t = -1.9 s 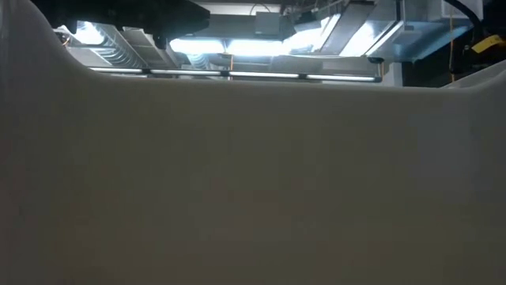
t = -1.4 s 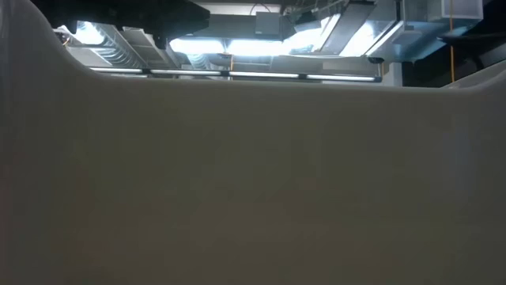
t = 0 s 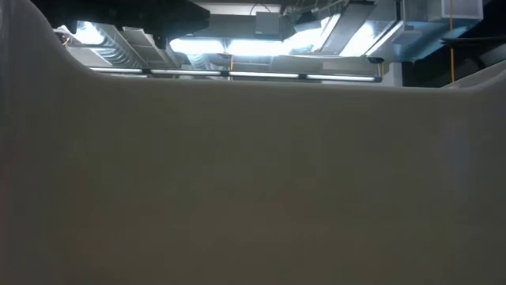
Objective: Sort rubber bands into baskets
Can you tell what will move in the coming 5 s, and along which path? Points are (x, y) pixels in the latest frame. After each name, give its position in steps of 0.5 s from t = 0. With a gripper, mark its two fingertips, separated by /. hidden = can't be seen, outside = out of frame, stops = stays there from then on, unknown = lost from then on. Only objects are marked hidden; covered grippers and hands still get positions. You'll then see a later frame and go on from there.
black rubber band: hidden hidden (328, 66) (297, 84) hidden hidden hidden hidden hidden hidden hidden
robot's right gripper: (493, 184)/(493, 183) (439, 111)/(439, 111) (354, 62)/(354, 62) (297, 76)/(298, 76) (273, 107)/(274, 108) (271, 102)/(279, 111) (327, 86)/(331, 97) (434, 110)/(432, 117) (500, 171)/(501, 169) (498, 194)/(502, 192) (495, 196)/(496, 195)

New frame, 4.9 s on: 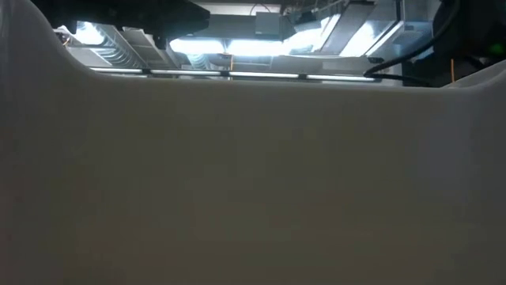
robot's right gripper: (495, 196)/(497, 195) (492, 195)/(492, 195) (449, 171)/(449, 171) (376, 91)/(376, 91) outside outside (341, 2)/(327, 40) outside/(388, 34) outside/(500, 92) outside outside

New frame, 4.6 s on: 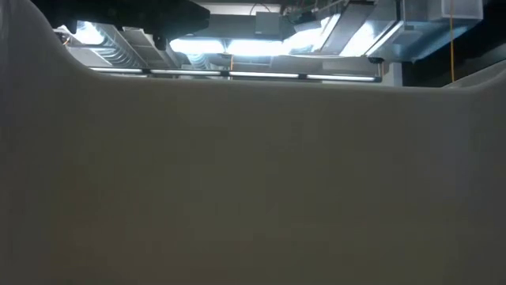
robot's left gripper: (207, 22)/(209, 14) (216, 18)/(216, 10) (234, 38)/(234, 32) (236, 25)/(234, 19) (236, 25)/(234, 20) (236, 26)/(234, 20) (236, 26)/(235, 20) (237, 21)/(236, 16) (239, 0)/outside outside outside
robot's right gripper: outside outside outside outside outside outside (498, 90)/(498, 90) (425, 149)/(425, 149) (418, 168)/(422, 167) (402, 174)/(409, 174) (408, 184)/(412, 184)

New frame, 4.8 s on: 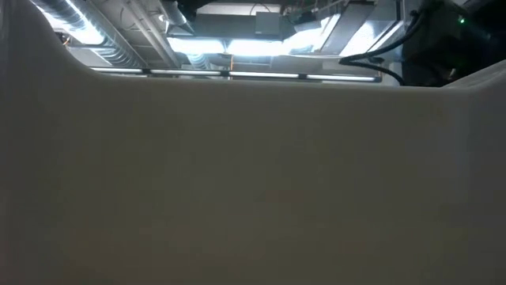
robot's right gripper: (408, 184)/(413, 184) (409, 182)/(410, 182) (374, 140)/(375, 141) (331, 58)/(330, 60) outside outside outside/(314, 1) (370, 26)/(356, 48) (436, 148)/(430, 147) (449, 178)/(443, 174) (438, 196)/(435, 193)

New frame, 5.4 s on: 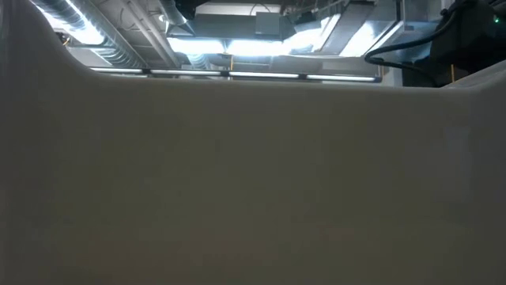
red rubber band: hidden hidden hidden hidden (327, 76) (324, 43) (326, 45) hidden hidden hidden hidden
robot's right gripper: (435, 195)/(434, 194) (411, 182)/(411, 181) (378, 152)/(378, 152) (347, 95)/(347, 95) (327, 29)/(327, 29) outside outside outside outside/(374, 11) outside outside

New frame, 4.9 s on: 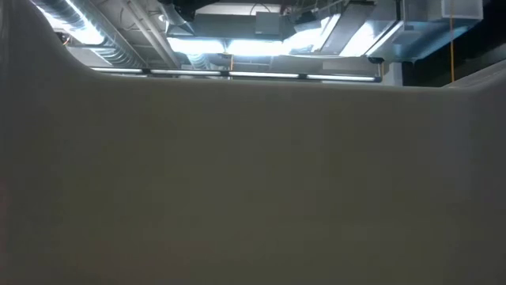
robot's right gripper: outside outside outside outside outside (337, 66)/(337, 66) (291, 87)/(291, 87) (285, 109)/(292, 118) (345, 76)/(343, 91) (502, 88)/(473, 102) outside

